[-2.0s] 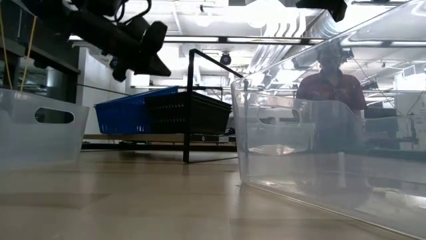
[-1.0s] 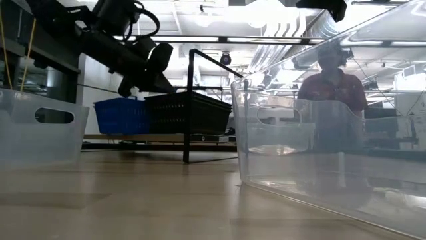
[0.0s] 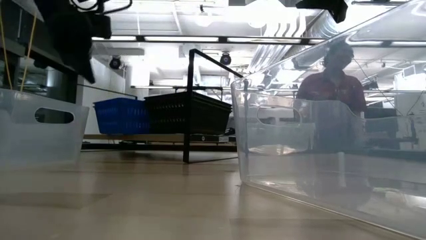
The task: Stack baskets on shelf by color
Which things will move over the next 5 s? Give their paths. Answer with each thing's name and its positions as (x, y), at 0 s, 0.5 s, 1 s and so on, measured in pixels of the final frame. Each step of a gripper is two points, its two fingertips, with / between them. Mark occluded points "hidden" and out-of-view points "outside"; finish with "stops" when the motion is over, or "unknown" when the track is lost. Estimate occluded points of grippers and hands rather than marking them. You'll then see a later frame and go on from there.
robot's left gripper: (93, 83)/(93, 83) (38, 86)/(38, 86) (84, 98)/(84, 98) (109, 111)/(109, 111) (111, 99)/(111, 99) (130, 1)/(130, 1) outside outside outside outside outside
robot's right gripper: outside/(295, 5) outside/(295, 5) outside/(295, 5) outside/(295, 5) outside/(295, 4) outside/(366, 0) outside outside outside outside outside

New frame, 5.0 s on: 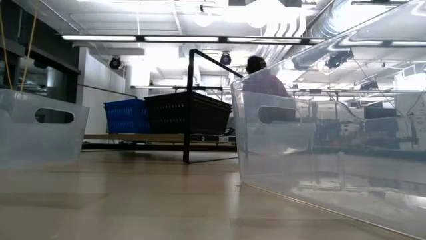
blue perforated basket: hidden (192, 5) (173, 36) (155, 66) (145, 86) (142, 97) (138, 109) (138, 111) (138, 111) (140, 111) (144, 112)
robot's left gripper: outside outside outside outside outside outside outside outside (97, 88)/(97, 88) (110, 105)/(110, 105) (126, 101)/(126, 101)
robot's right gripper: outside (208, 2)/(208, 2) (184, 67)/(184, 67) (170, 72)/(170, 72) (170, 79)/(170, 79) (170, 55)/(177, 65) (215, 33)/(216, 43) outside/(282, 17) (289, 3)/(292, 20) (291, 14)/(292, 17) (292, 13)/(292, 14)

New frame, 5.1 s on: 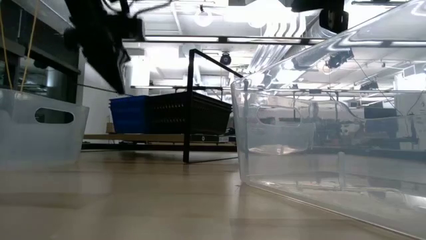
translucent plastic basket: (280, 125) (280, 125) (280, 125) (281, 125) (277, 113) (268, 85) (232, 64) (202, 47) (190, 46) (181, 40) (173, 30)
robot's left gripper: (123, 94)/(123, 94) outside outside outside outside outside outside outside (168, 5)/(162, 2) (167, 13)/(157, 9) (159, 16)/(153, 15)
robot's right gripper: (292, 9)/(293, 10) (273, 18)/(277, 30) (262, 90)/(271, 96) (266, 126)/(276, 126) (268, 139)/(275, 138) (253, 67)/(253, 67) (196, 29)/(196, 29) (195, 37)/(195, 37) (191, 39)/(191, 39) (188, 34)/(188, 34) (182, 29)/(182, 29)

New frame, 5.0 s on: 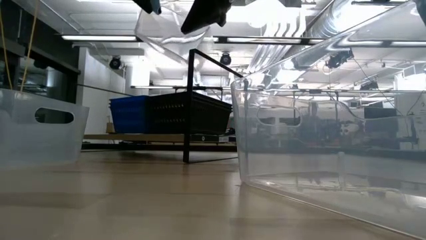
stack of black baskets: (188, 113) (188, 113) (188, 113) (188, 113) (188, 113) (190, 113) (194, 113) (199, 113) stops
translucent plastic basket: (173, 30) (173, 26) (162, 26) (144, 40) (125, 61) (114, 73) (114, 82) (111, 91) (108, 106) (108, 113) (107, 113)
robot's left gripper: (159, 16)/(153, 15) (152, 17)/(151, 17) (148, 21)/(148, 21) (126, 18)/(126, 18) (87, 58)/(87, 58) (72, 73)/(72, 73) (75, 78)/(73, 78) (74, 79)/(72, 79) (86, 81)/(75, 81) (99, 72)/(88, 73) (113, 30)/(113, 30)
robot's right gripper: (182, 29)/(182, 29) (181, 25)/(182, 27) outside/(204, 2) outside/(240, 5) outside/(243, 7) outside/(242, 7) outside/(242, 6) outside outside outside (288, 38)/(288, 41)

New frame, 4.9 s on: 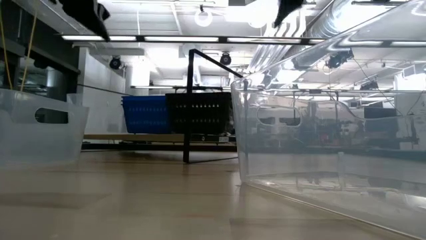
stack of black baskets: (200, 113) (197, 113) (194, 112) stops
translucent plastic basket: (108, 113) (104, 114) (101, 114) (98, 114) (97, 114) (100, 114) (104, 114) (108, 114) stops
robot's left gripper: (109, 40)/(109, 40) outside outside (82, 14)/(82, 14) (49, 95)/(49, 95) (61, 105)/(61, 105) (64, 112)/(64, 112) (72, 108)/(72, 108) (83, 102)/(83, 102) (102, 59)/(102, 59) (79, 42)/(79, 42)
robot's right gripper: (275, 21)/(274, 27) (260, 86)/(260, 87) (217, 109)/(217, 109) (208, 103)/(208, 103) (207, 103)/(207, 103) (210, 108)/(210, 108) (211, 102)/(211, 102) (212, 101)/(212, 101) (212, 101)/(212, 101) (215, 80)/(215, 80) (251, 59)/(251, 59)

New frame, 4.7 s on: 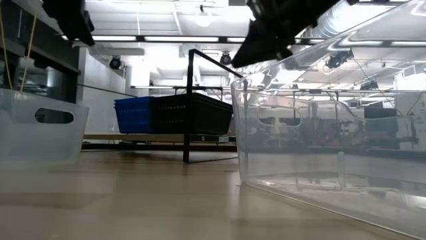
translucent plastic basket: (37, 129) (37, 129) (37, 128) (38, 128) (48, 118) (96, 68) (111, 52) (114, 75) (116, 87) (114, 102) (113, 109)
robot's left gripper: (94, 45)/(94, 45) (70, 48)/(67, 47) (60, 71)/(24, 67) (76, 116)/(41, 120) (67, 117)/(65, 118) (122, 2)/(122, 2) (135, 26)/(135, 26) (138, 49)/(138, 49) (142, 53)/(141, 54) (149, 44)/(143, 46) (135, 38)/(138, 34)
robot's right gripper: (232, 66)/(232, 66) (253, 60)/(253, 60) stops

